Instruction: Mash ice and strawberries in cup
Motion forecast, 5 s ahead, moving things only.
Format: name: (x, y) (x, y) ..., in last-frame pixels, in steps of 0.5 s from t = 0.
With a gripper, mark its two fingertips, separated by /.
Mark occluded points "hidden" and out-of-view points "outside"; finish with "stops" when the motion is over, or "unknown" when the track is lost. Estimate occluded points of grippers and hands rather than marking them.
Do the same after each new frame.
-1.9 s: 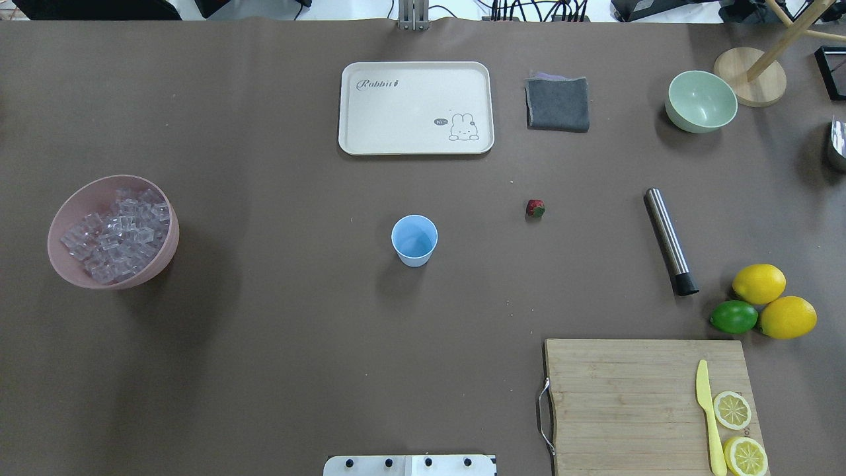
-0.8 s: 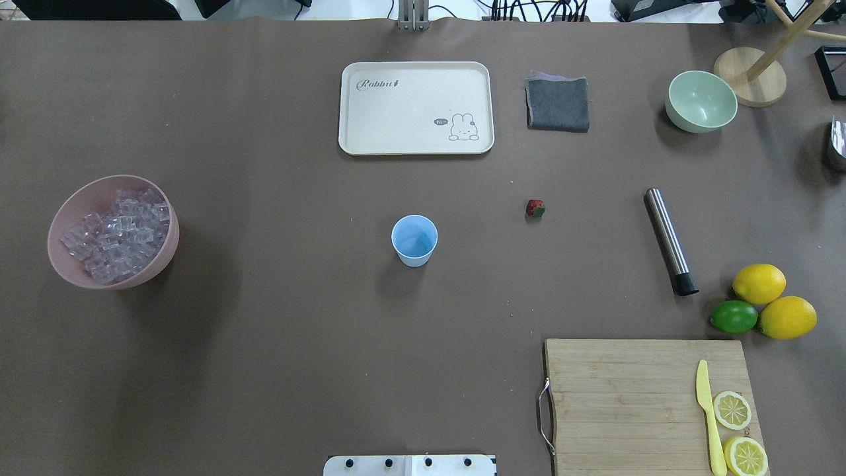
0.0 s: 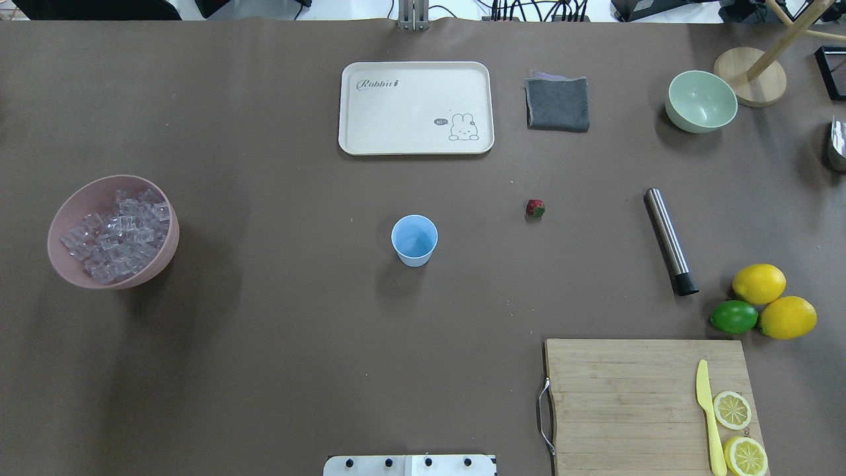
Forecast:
robot's left gripper: outside outside outside (8, 188)/(48, 202) (88, 208)/(129, 217) (110, 222)/(152, 231) (115, 227)/(157, 236) (116, 226)/(158, 236) stops

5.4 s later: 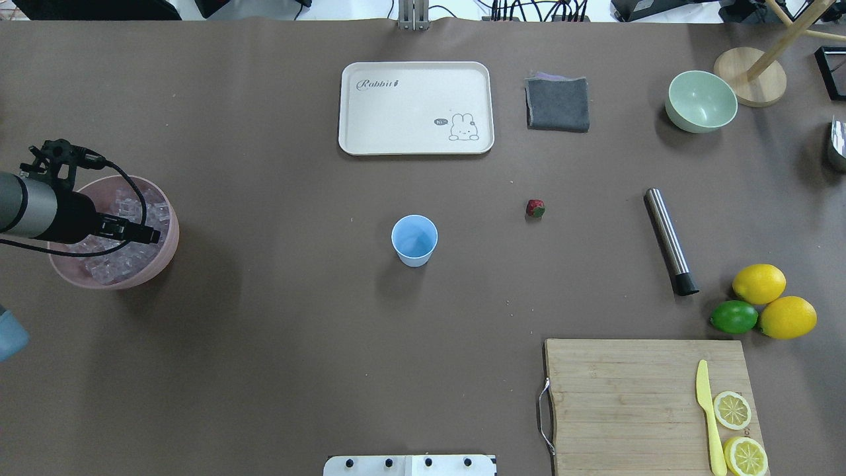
clear ice cube: (153, 237) (153, 237) (153, 237) (150, 232) (157, 215) (199, 198) (263, 181) (362, 200) (399, 210) (404, 210) (409, 210)
robot's left gripper: (124, 230)/(161, 239) (137, 232)/(157, 238) (137, 231)/(157, 237) (134, 225)/(154, 231) (141, 214)/(161, 220) (174, 177)/(193, 180) (260, 175)/(280, 173) (361, 196)/(383, 192) (389, 207)/(411, 202) (393, 181)/(413, 171) (398, 195)/(418, 185)

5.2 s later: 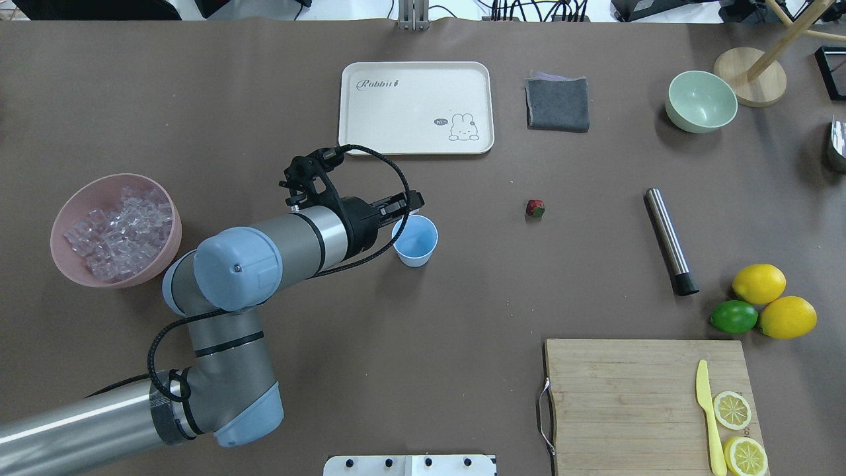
clear ice cube: (411, 210) (411, 220) (408, 245) stops
robot's left gripper: (400, 206)/(421, 197) (401, 215)/(422, 206) (391, 219)/(429, 203) (382, 220)/(424, 205) (300, 219)/(352, 215) (179, 204)/(230, 217) (110, 204)/(158, 224) (116, 206)/(157, 224) (122, 213)/(149, 226) stops

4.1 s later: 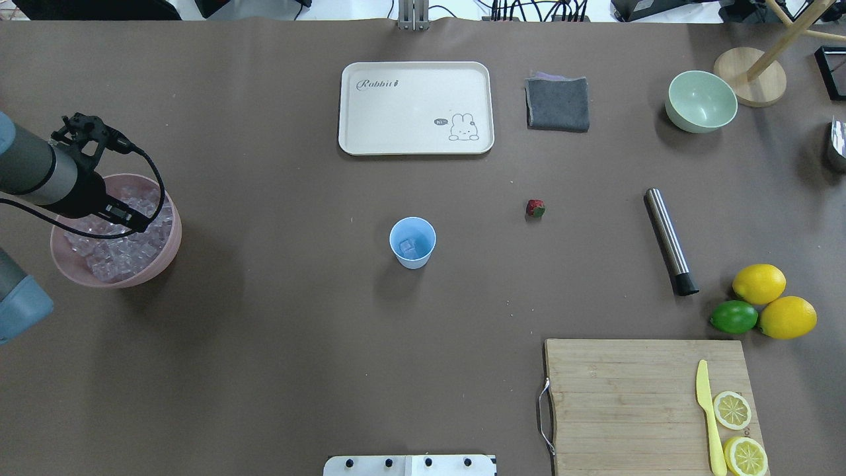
clear ice cube: (143, 226) (143, 226) (143, 226) (139, 217) (134, 206) (188, 189) (256, 179) (342, 199) (405, 216) (410, 225) (415, 235)
robot's left gripper: (121, 214)/(148, 227) (120, 216)/(145, 229) (121, 217)/(145, 229) (124, 218)/(144, 229) (125, 208)/(136, 213) (140, 177)/(151, 181) (259, 186)/(271, 186) (362, 210)/(374, 207) (401, 224)/(413, 220) (392, 240)/(428, 232) (348, 241)/(397, 236)

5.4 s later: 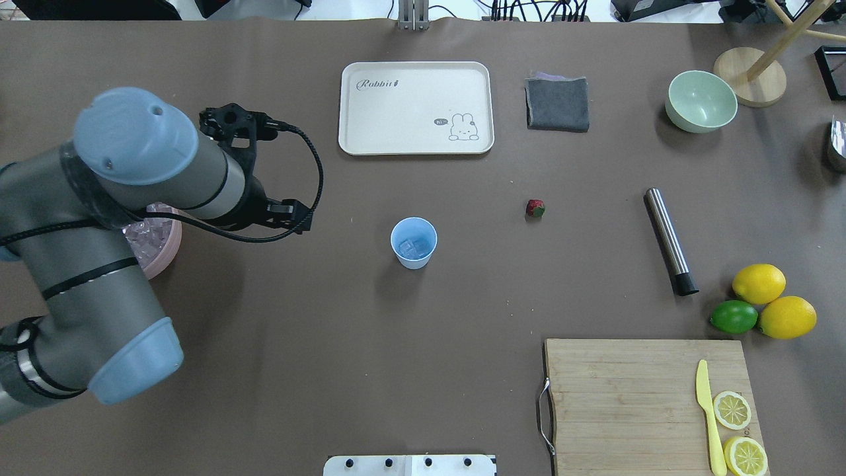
robot's left gripper: (240, 220)/(296, 227) (67, 197)/(128, 215) outside outside outside outside outside outside outside stops
robot's right gripper: outside outside outside outside (770, 166)/(821, 165) (602, 197)/(651, 197) (523, 201)/(570, 202) (512, 207)/(558, 207) (515, 210)/(554, 209) (525, 210)/(539, 210) (502, 195)/(517, 195)

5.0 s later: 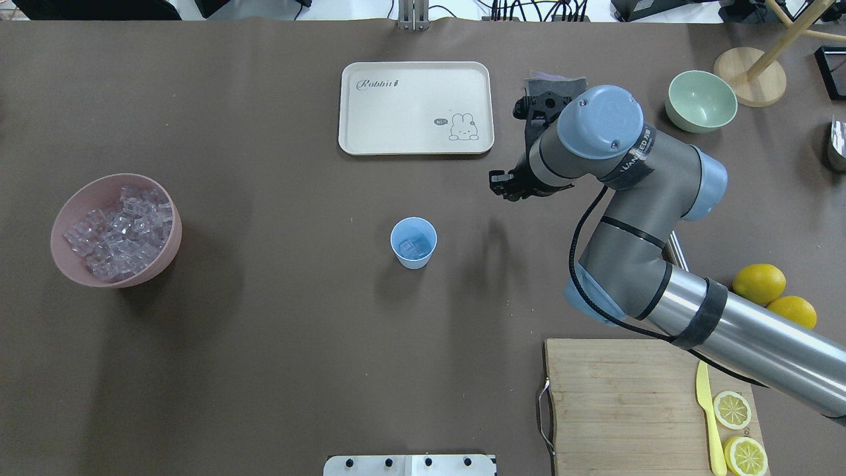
robot's right gripper: (506, 196)/(521, 196) (432, 197)/(450, 198) (410, 219)/(428, 219) (396, 232)/(435, 231) (403, 226)/(458, 226) (457, 199)/(511, 202) (551, 183)/(602, 177) (599, 181)/(649, 176) (633, 202)/(681, 197) (640, 214)/(686, 210) (635, 221)/(679, 218)

